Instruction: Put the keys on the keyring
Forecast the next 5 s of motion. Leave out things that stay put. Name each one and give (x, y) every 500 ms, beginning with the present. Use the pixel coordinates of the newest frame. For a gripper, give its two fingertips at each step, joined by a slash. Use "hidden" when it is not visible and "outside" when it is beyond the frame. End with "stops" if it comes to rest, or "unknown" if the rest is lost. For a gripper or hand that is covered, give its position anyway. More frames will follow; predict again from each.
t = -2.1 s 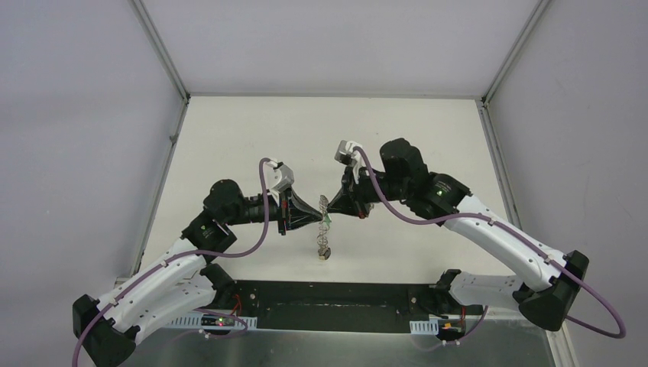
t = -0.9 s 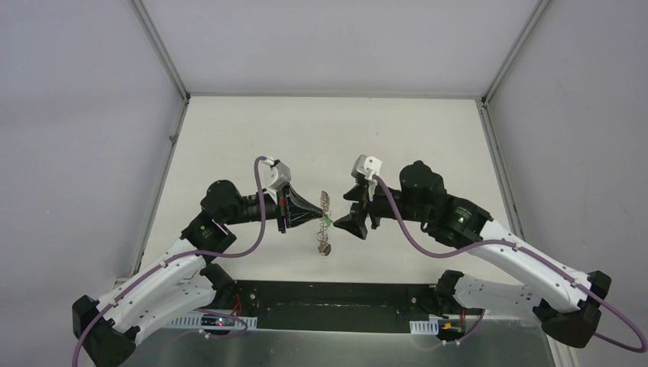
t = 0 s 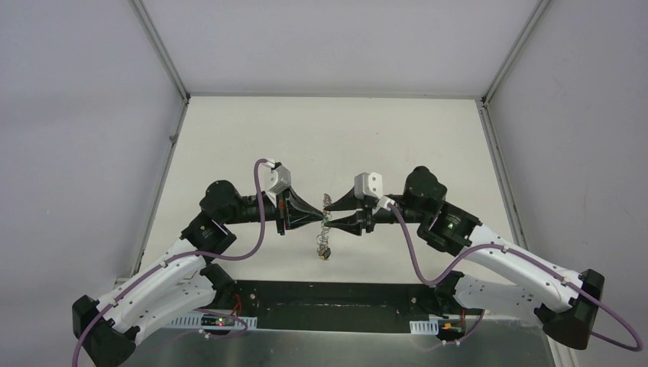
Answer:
robot's right gripper: (324, 223)/(324, 210) (324, 216)/(325, 205) (325, 216)/(325, 212) (324, 215)/(324, 215) (325, 214)/(325, 214) (331, 220)/(331, 220) (333, 219)/(333, 219) (332, 221)/(332, 221) (331, 221)/(331, 221) (331, 221)/(331, 221) (328, 225)/(333, 200)

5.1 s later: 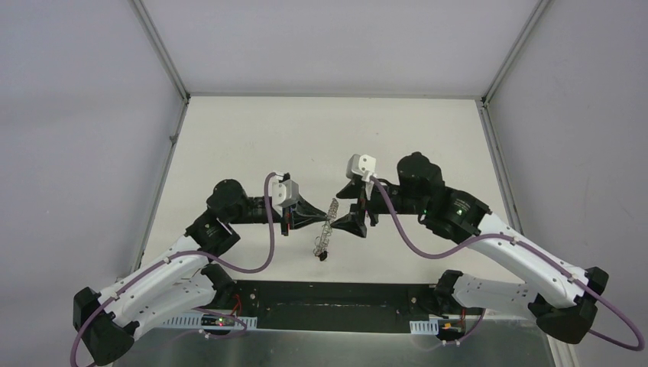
green-tagged key: (329, 225) (333, 219) (333, 221) (333, 222) (336, 226) (337, 228) (338, 230) (336, 227) (335, 217) (335, 212) (334, 211)
black-headed key: (323, 255) (324, 250) (322, 253) (321, 253) (331, 258) (337, 257) (332, 259) (327, 256) (334, 251) (339, 246) (338, 245)
yellow-tagged key: (321, 255) (322, 251) (323, 258) (321, 255) (326, 259) (330, 260) (332, 264) (324, 256) (330, 254) stops
robot's left gripper: (328, 215)/(328, 215) (329, 209)/(329, 209) (328, 211)/(328, 211) (329, 212)/(329, 212) (325, 208)/(325, 216) (327, 213)/(328, 222) (335, 217)/(335, 221) (337, 219)/(337, 219) (329, 212)/(329, 213) (327, 204)/(327, 204) (325, 201)/(325, 201)
robot's right gripper: (331, 223)/(336, 197) (334, 220)/(335, 204) (331, 217)/(331, 209) (329, 213)/(329, 213) (333, 218)/(333, 218) (336, 218)/(336, 218) (336, 221)/(336, 221) (336, 221)/(337, 216) (338, 207)/(341, 192) (340, 207)/(340, 195) (333, 204)/(333, 195)

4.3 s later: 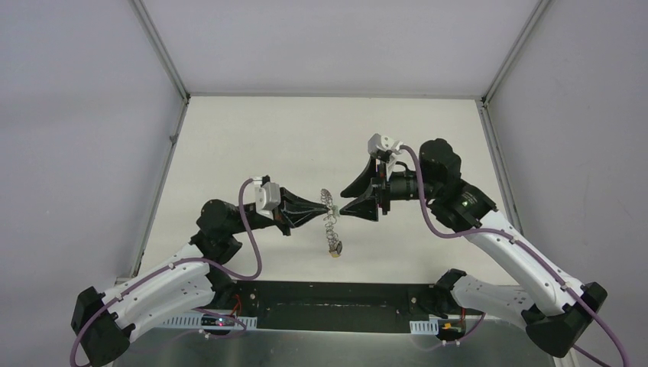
robot's right gripper: (340, 210)/(341, 195) (335, 203)/(335, 194) (332, 203)/(332, 198) (331, 202)/(331, 201) (333, 206)/(333, 206) (333, 208)/(333, 205) (342, 217)/(343, 195) (333, 205)/(333, 197) (330, 206)/(329, 202) (330, 207)/(330, 206) (339, 210)/(339, 210)

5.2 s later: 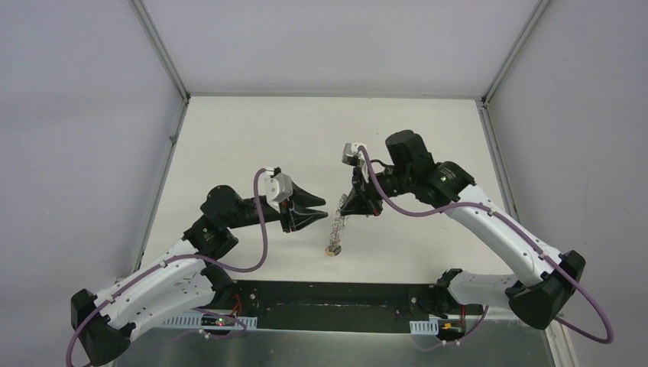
metal keyring disc: (338, 222) (337, 226) (340, 228) (337, 225) (333, 216) (333, 213) (332, 210) (326, 213) (322, 213) (330, 214) (334, 215)
green-tagged key: (341, 222) (342, 224) (343, 225) (341, 221) (337, 213) (335, 211) (333, 209) (333, 213) (332, 221) (337, 221) (339, 220)
black-headed key: (337, 249) (341, 254) (339, 256) (334, 252) (339, 246) (337, 244) (337, 241) (330, 242) (316, 241) (327, 245) (336, 247)
red-tagged key: (333, 251) (336, 256) (338, 259) (332, 255) (337, 250) (337, 248) (333, 244) (324, 246) (307, 243) (331, 244) (336, 245)
yellow-tagged key: (329, 252) (331, 258) (336, 262) (332, 258) (336, 253) (335, 250) (329, 246) (321, 248) (304, 245) (333, 245) (338, 246)
robot's left gripper: (326, 201)/(328, 211) (336, 209)/(337, 218) (341, 215)/(341, 217) (339, 213)/(339, 213) (332, 204)/(332, 204) stops
robot's right gripper: (341, 211)/(341, 211) (342, 214)/(342, 214) (341, 216)/(341, 215) (338, 219)/(340, 203) (344, 214)/(345, 197) (340, 204)/(340, 196) (335, 203)/(335, 203) (334, 205)/(334, 205) (332, 209)/(332, 203) (336, 214)/(337, 197) (339, 207)/(339, 200)

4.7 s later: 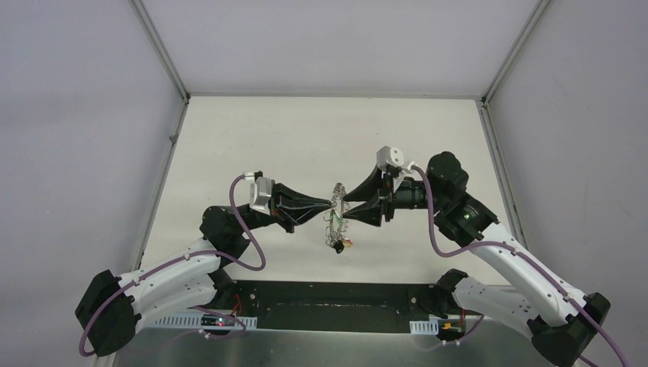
metal keyring disc: (337, 214) (331, 215) (327, 217) (331, 223) (340, 229) (343, 231) (342, 232) (339, 233) (339, 224) (331, 219) (315, 223)
black-headed key: (339, 247) (333, 247) (329, 248) (332, 253) (334, 257) (327, 254) (323, 255) (319, 254) (334, 248) (336, 247) (310, 251)
red-tagged key: (345, 243) (327, 246) (319, 250) (327, 255) (337, 258) (334, 256) (327, 257) (323, 257) (337, 251) (338, 247) (316, 248)
yellow-tagged key: (348, 243) (328, 248) (317, 253) (323, 256) (336, 260) (336, 258) (328, 259) (322, 259) (338, 251) (340, 248) (316, 251)
robot's left gripper: (329, 202)/(329, 203) (329, 202)/(329, 203) (329, 203)/(329, 203) (320, 202)/(323, 215) (334, 219)/(334, 226) (339, 216)/(339, 220) (340, 216)/(340, 220) (341, 220)/(341, 220) (337, 215)/(337, 215) (333, 206)/(333, 206) (313, 214)/(313, 214)
robot's right gripper: (342, 213)/(342, 199) (335, 208)/(334, 201) (331, 205)/(331, 205) (336, 214)/(336, 214) (340, 219)/(340, 219) (340, 220)/(340, 220) (340, 221)/(340, 221) (340, 221)/(340, 219) (340, 219)/(342, 205) (340, 221)/(345, 197) (340, 224)/(347, 194)

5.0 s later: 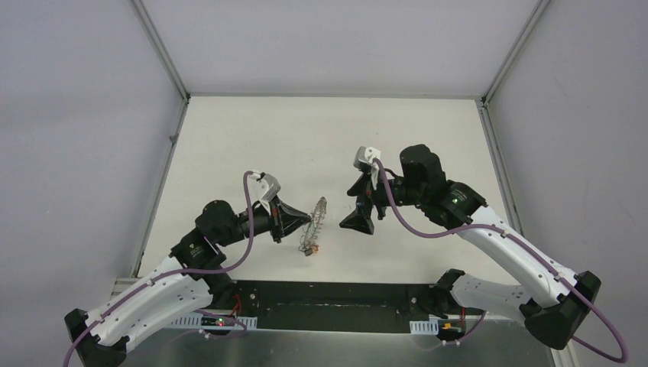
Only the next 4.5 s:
black-headed key: (308, 251) (325, 240) (342, 229) (347, 226) stops
red-tagged key: (314, 248) (307, 252) (301, 255) stops
robot's left gripper: (311, 215)/(311, 215) (311, 216)/(311, 216) (323, 201)/(326, 202) (298, 183)/(322, 191) (287, 215)/(311, 216) (297, 226)/(322, 224) (288, 232)/(309, 222) (283, 247)/(298, 238) (286, 249)/(292, 245) (295, 243)/(300, 240)
robot's right gripper: (340, 223)/(347, 194) (338, 222)/(346, 194) (341, 222)/(351, 194) (347, 204)/(368, 186) (355, 200)/(380, 193) (358, 205)/(385, 204) (346, 214)/(369, 217) (323, 230)/(342, 227) (310, 240)/(324, 236) (312, 235)/(326, 232)

